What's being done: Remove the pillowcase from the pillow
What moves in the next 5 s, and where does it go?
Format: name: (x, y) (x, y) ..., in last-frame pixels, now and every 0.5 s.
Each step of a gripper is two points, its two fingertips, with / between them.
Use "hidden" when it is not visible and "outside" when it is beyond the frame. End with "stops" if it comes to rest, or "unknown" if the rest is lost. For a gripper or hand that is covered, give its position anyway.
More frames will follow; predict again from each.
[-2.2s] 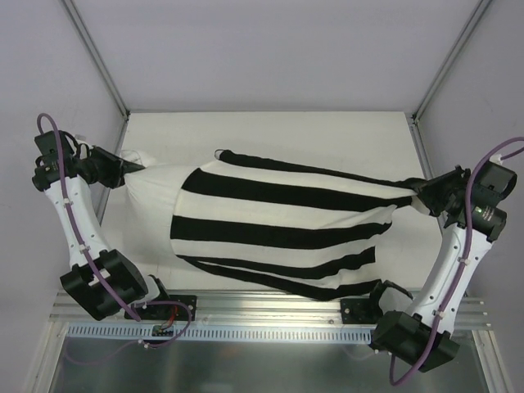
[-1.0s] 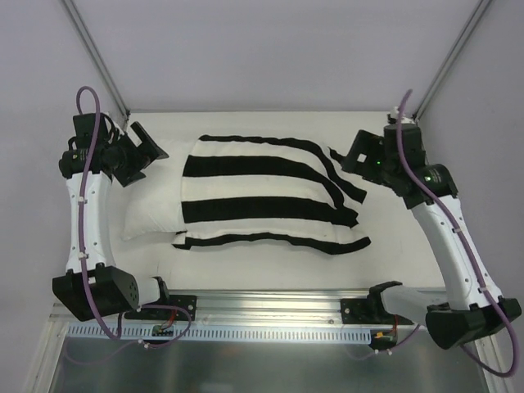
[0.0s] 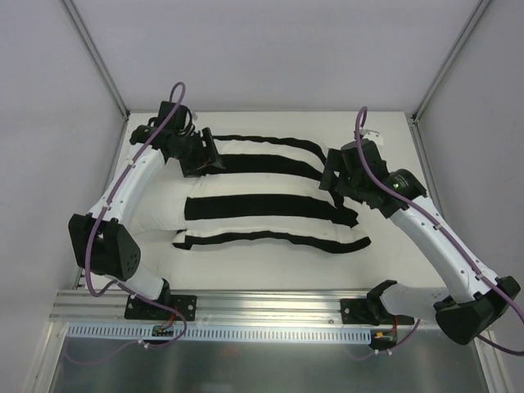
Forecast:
white pillow: (232, 188) (245, 184) (247, 183) (247, 183) (250, 183) (251, 177) (251, 174) (249, 174) (245, 175) (241, 178) (241, 178)
black and white striped pillowcase: (270, 192) (290, 189) (294, 188) (294, 188) (294, 188) (307, 181) (318, 181) (321, 183) (317, 185) (311, 188) (309, 190)
robot's left gripper: (209, 174)/(225, 166) (261, 166)/(280, 158) (198, 148)/(224, 140) (146, 223)/(176, 208) (185, 222)/(191, 219) (191, 205)/(192, 204) (189, 191)/(190, 190) (184, 182)/(185, 181) (173, 181)/(173, 180) (156, 188)/(178, 169) (139, 182)/(163, 162)
robot's right gripper: (324, 181)/(355, 187) (327, 190)/(358, 197) (315, 192)/(346, 198) (245, 201)/(276, 197) (226, 198)/(257, 194) (260, 204)/(282, 202) (322, 191)/(344, 196) (278, 212)/(310, 208) (327, 212)/(357, 217) (288, 172)/(322, 171) (235, 150)/(266, 143)

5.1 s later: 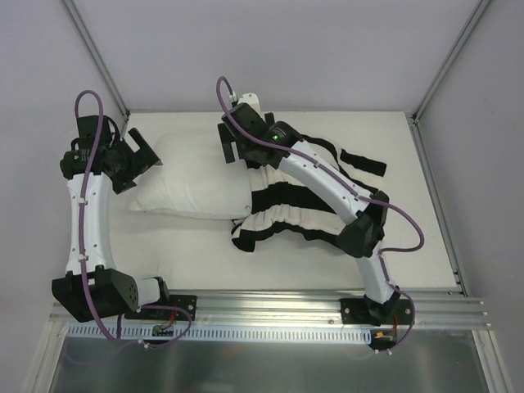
white pillow: (241, 178) (251, 191) (267, 210) (268, 213) (269, 216) (269, 217) (267, 217) (254, 210) (233, 200) (219, 202) (219, 202)
black and white striped pillowcase: (308, 190) (318, 204) (338, 228) (339, 231) (340, 231) (339, 232) (343, 233) (346, 229) (322, 219) (298, 213) (297, 213)
robot's left gripper: (136, 182)/(161, 163) (169, 217)/(193, 201) (163, 180)/(189, 163) (174, 157)/(197, 141) (199, 177)/(200, 177) (195, 176)/(196, 175) (187, 174)/(188, 174) (175, 162)/(175, 161) (140, 154)/(141, 153) (128, 157)/(129, 156) (129, 157)/(129, 156)
robot's right gripper: (234, 152)/(264, 145) (274, 179)/(274, 179) (289, 205)/(289, 205) (287, 210)/(287, 210) (269, 199)/(297, 187) (259, 170)/(285, 162) (320, 175)/(320, 175) (351, 172)/(351, 172) (335, 169)/(366, 174) (328, 245)/(356, 247) (305, 254)/(324, 250)

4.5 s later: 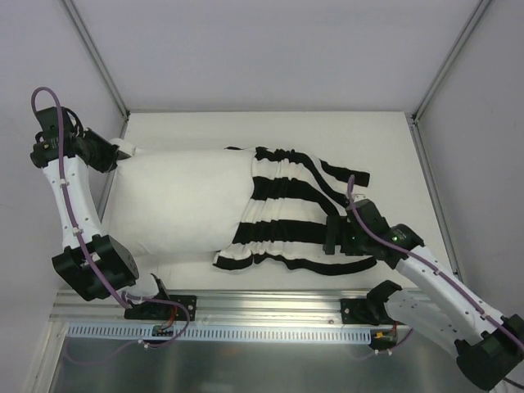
white pillow: (219, 202) (219, 202) (219, 201) (219, 202) (219, 204) (223, 206) (230, 211) (233, 212) (234, 208) (235, 200) (235, 197)
black and white striped pillowcase: (297, 213) (297, 213) (296, 210) (303, 211) (310, 213) (317, 214) (319, 215) (319, 215) (319, 214) (320, 206) (322, 203)
robot's left gripper: (128, 157)/(129, 156) (129, 157)/(129, 156) (129, 154)/(129, 153) (123, 149)/(124, 148) (121, 147)/(122, 146) (130, 161)/(149, 137) (196, 190)/(227, 189) (212, 225)/(239, 231) (227, 201)/(228, 201) (236, 182)/(237, 182) (235, 179)/(235, 179)
robot's right gripper: (324, 247)/(352, 248) (307, 253)/(322, 250) (338, 250)/(338, 250) (389, 216)/(389, 216) (424, 225)/(424, 225) (413, 233)/(413, 233) (409, 230)/(409, 230) (403, 226)/(403, 226) (379, 213)/(407, 228) (311, 248)/(339, 242) (300, 227)/(330, 230)

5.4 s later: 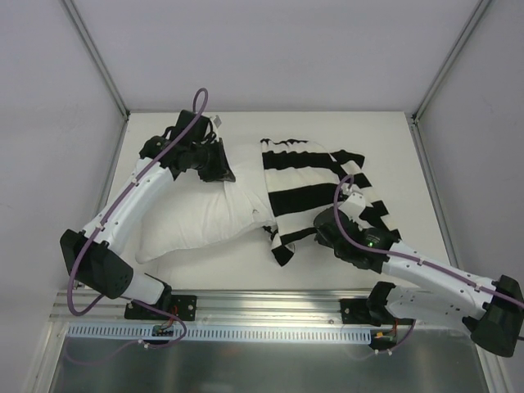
white pillow: (235, 196) (232, 201) (271, 215) (279, 228) (281, 230) (283, 231) (279, 226) (263, 209) (252, 209) (243, 209) (242, 210)
black and white striped pillowcase: (321, 195) (321, 182) (356, 187) (361, 189) (364, 192) (364, 192) (361, 195) (355, 201) (349, 212) (339, 221) (337, 224)
robot's left gripper: (233, 178)/(234, 178) (217, 170)/(217, 169) (188, 150)/(188, 150) (178, 173)/(199, 159) (197, 223)/(220, 211) (216, 213)/(217, 212) (207, 198)/(207, 197) (176, 165)/(176, 165) (165, 158)/(165, 158) (149, 151)/(169, 134) (213, 153)/(241, 152)
robot's right gripper: (319, 228)/(319, 228) (359, 211)/(359, 211) (401, 215)/(401, 215) (377, 222)/(398, 239) (352, 178)/(384, 185) (306, 175)/(334, 169) (348, 163)/(348, 163) (387, 162)/(387, 162) (387, 188)/(387, 188) (367, 171)/(390, 186) (325, 150)/(351, 156)

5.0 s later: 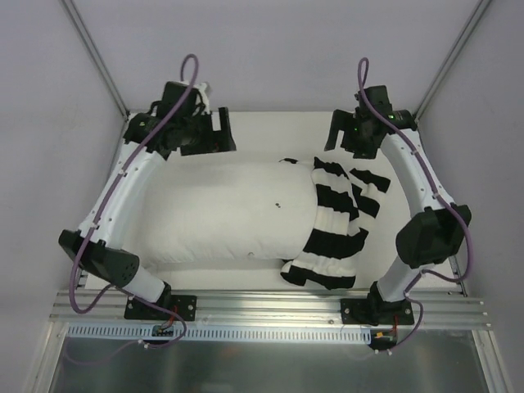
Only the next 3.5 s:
white pillow: (242, 210) (243, 211) (218, 204) (207, 185) (190, 165) (176, 166) (171, 174) (171, 174)
black and white striped pillowcase: (337, 223) (337, 226) (333, 226) (341, 221) (353, 217) stops
robot's left gripper: (207, 151)/(235, 148) (257, 183)/(269, 184) (238, 177)/(238, 177) (202, 156)/(203, 155) (188, 128)/(188, 128) (161, 139)/(187, 124) (165, 157)/(195, 148) (175, 204)/(204, 200)
robot's right gripper: (327, 149)/(354, 156) (328, 170)/(331, 171) (378, 179)/(378, 179) (404, 171)/(404, 171) (418, 155)/(418, 155) (372, 150)/(402, 160) (388, 179)/(421, 191) (386, 204)/(418, 216)

